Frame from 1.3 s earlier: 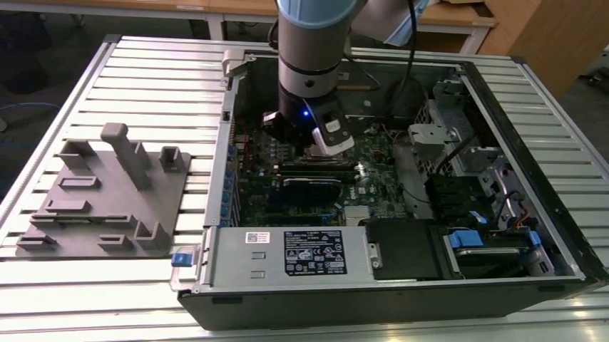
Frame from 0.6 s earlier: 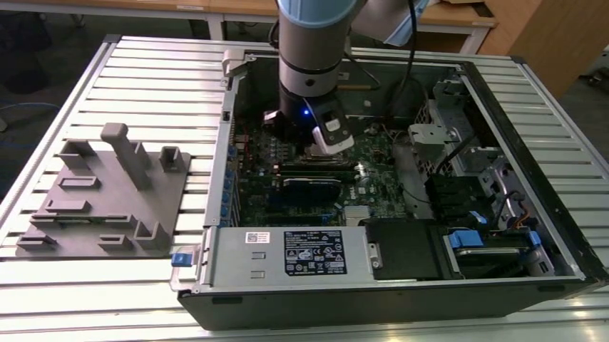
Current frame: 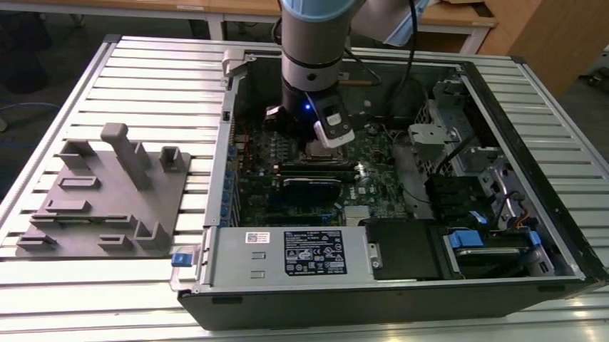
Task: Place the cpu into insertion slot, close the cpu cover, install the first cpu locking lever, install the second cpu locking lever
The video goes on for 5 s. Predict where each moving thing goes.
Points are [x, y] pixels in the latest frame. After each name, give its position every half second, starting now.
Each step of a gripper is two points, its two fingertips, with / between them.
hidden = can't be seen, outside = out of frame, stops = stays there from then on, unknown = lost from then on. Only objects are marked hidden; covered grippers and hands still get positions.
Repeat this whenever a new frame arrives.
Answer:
gripper: [301, 151]/[301, 151] [307, 150]/[306, 150] [310, 150]/[310, 150] [312, 152]/[312, 152] [313, 154]/[313, 154] [313, 152]/[313, 152] [313, 150]/[313, 150] [318, 150]/[318, 150] stops

